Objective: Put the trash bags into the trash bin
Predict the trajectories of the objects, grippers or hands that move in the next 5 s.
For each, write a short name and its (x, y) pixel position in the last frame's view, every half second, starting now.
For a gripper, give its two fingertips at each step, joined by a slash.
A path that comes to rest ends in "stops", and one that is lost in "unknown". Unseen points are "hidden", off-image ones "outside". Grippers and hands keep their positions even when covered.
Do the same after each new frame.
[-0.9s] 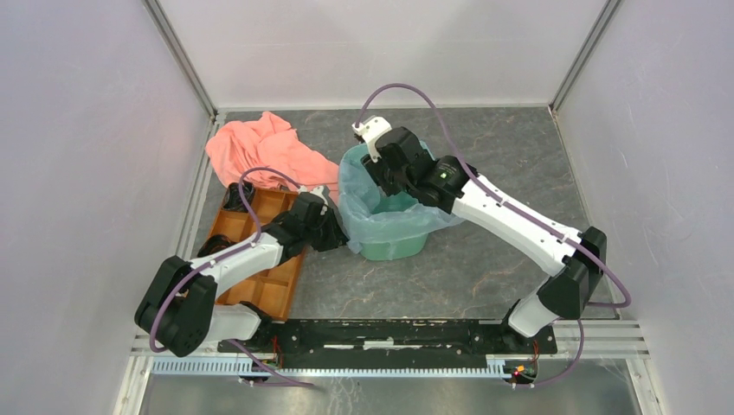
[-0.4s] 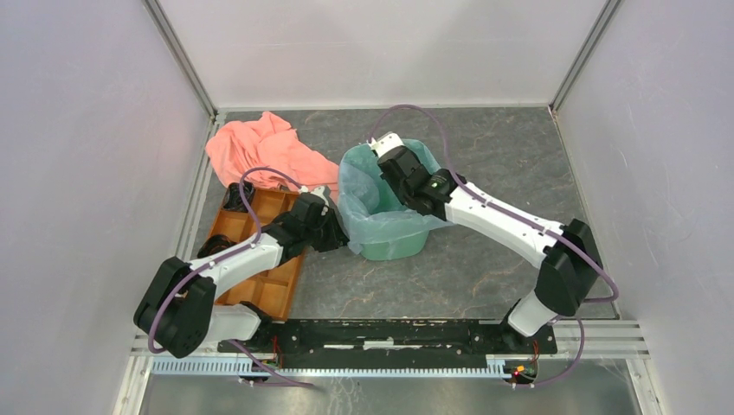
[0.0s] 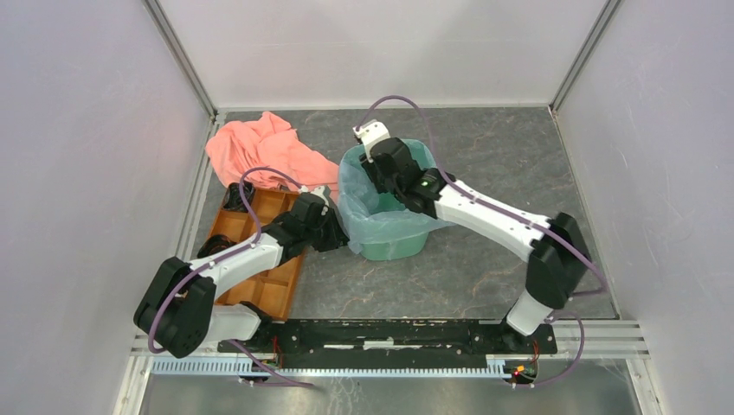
green trash bin: (391, 203) (391, 202) (390, 201) (388, 200) (389, 199) (406, 182) (465, 144) (518, 124) (540, 122) stops
translucent blue trash bag: (393, 195) (395, 195) (396, 195) (394, 194) (393, 193) (408, 173) (469, 133) (523, 113) (545, 112) stops
robot's left gripper: (347, 242)/(349, 242) (347, 240)/(349, 239) (348, 237)/(350, 236) (347, 238)/(349, 237) (332, 233)/(348, 229) (293, 213)/(315, 206) (286, 210)/(309, 203) (295, 194)/(321, 188) (303, 190)/(329, 185) (288, 186)/(316, 181) (278, 165)/(311, 166)
robot's right gripper: (375, 173)/(383, 168) (383, 194)/(403, 182) (370, 212)/(389, 198) (374, 210)/(394, 194) (381, 208)/(403, 192) (406, 187)/(432, 177) (469, 142)/(498, 138) (537, 120)/(566, 124) (532, 101)/(566, 102) (549, 74)/(590, 77) (481, 156)/(517, 146)

